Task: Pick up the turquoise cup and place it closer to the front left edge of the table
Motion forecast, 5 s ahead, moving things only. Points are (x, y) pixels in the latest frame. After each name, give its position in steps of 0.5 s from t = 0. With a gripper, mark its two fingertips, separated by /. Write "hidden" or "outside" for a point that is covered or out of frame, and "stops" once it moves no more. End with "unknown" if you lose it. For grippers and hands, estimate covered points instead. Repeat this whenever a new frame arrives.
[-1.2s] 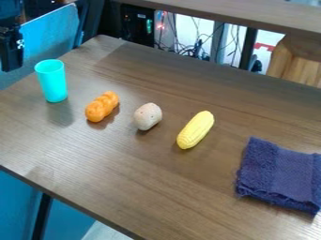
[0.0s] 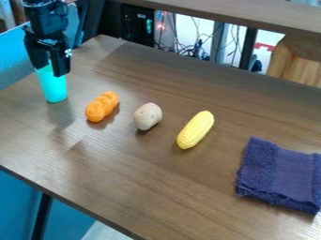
turquoise cup: (52, 81) (52, 81) (52, 81) (38, 71) (24, 62) hidden hidden (1, 134) (3, 126) (20, 131) (37, 137)
black robot gripper: (62, 75)/(41, 67) (64, 79)/(46, 71) (67, 83)/(51, 75) (51, 75)/(40, 69) (35, 66)/(30, 63) outside outside outside (4, 131)/(4, 125) (22, 140)/(21, 133) (39, 149)/(39, 142)

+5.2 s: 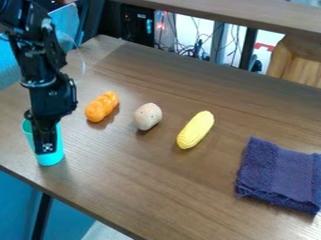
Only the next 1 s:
black robot gripper: (46, 152)/(46, 145) (47, 112)/(39, 100) (47, 73)/(33, 56)

